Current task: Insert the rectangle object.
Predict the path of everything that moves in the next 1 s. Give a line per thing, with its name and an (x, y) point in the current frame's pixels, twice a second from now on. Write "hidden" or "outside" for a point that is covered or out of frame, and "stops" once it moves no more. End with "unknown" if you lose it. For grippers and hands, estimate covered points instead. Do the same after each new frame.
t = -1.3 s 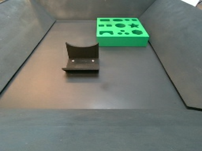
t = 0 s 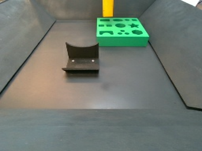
yellow rectangular peg: (108, 7) (106, 9) (104, 10)

